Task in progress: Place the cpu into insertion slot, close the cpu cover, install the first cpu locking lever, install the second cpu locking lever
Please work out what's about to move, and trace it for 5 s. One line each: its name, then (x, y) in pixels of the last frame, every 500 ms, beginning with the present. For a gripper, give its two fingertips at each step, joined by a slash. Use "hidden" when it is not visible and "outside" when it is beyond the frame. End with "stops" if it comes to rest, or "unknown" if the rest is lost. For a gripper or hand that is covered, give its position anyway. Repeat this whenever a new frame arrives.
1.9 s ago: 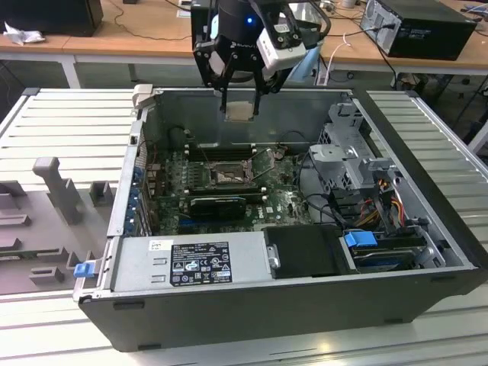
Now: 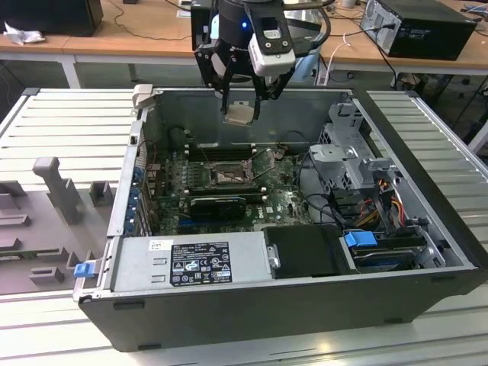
gripper: (254, 118)/(228, 113) (254, 119)/(229, 113) (255, 120)/(230, 113) (255, 122)/(232, 113) (255, 124)/(233, 113) (253, 126)/(232, 115) (253, 128)/(233, 116) (252, 129)/(234, 117) stops

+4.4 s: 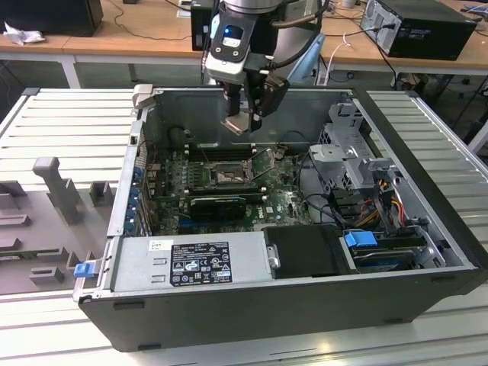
square silver CPU: (239, 123) (239, 123) (239, 124) (239, 125) (239, 126) (239, 127) (239, 129) (239, 131) (239, 132) (239, 134) (239, 137)
gripper: (252, 131)/(235, 118) (252, 132)/(235, 118) (252, 133)/(236, 119) (252, 134)/(237, 120) (251, 135)/(237, 121) (251, 137)/(239, 122) (250, 138)/(239, 123) (250, 140)/(240, 124) (249, 141)/(241, 125) (248, 142)/(242, 126) (248, 146)/(242, 130)

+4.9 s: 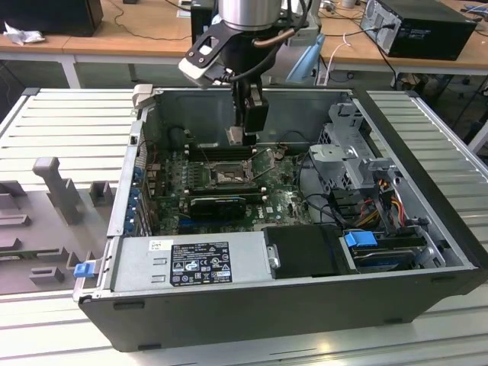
square silver CPU: (239, 136) (239, 141) (238, 147) (238, 152) (237, 153) (236, 154) stops
gripper: (248, 145)/(242, 129) (247, 151)/(242, 135) (246, 158)/(242, 141) (246, 162)/(241, 146) (245, 163)/(241, 147) (244, 164)/(241, 148) stops

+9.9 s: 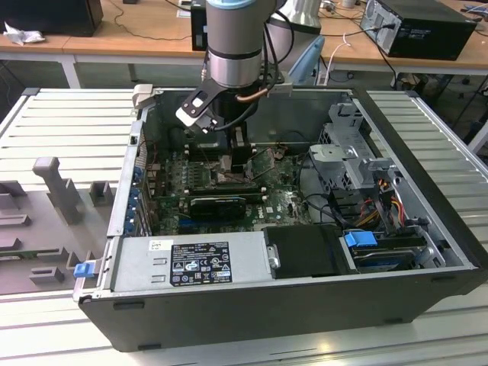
gripper: (236, 172)/(233, 157) (235, 174)/(232, 159) (235, 176)/(232, 161) (234, 177)/(231, 162) (233, 178)/(231, 163) (233, 179)/(230, 164) stops

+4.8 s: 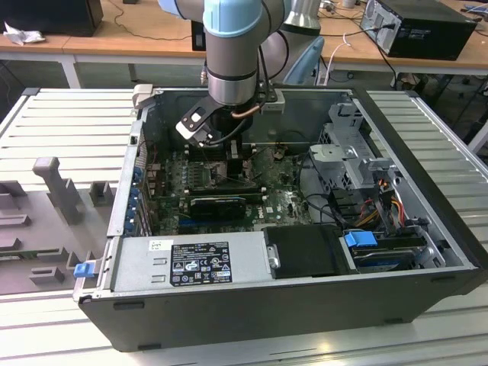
gripper: (232, 181)/(230, 166) (232, 181)/(230, 167) (232, 182)/(230, 165) (232, 181)/(230, 164) (232, 178)/(231, 166) (232, 173)/(231, 171) (232, 171)/(232, 171) (232, 170)/(232, 170) (233, 169)/(233, 169) (237, 169)/(237, 169) (238, 167)/(238, 167)

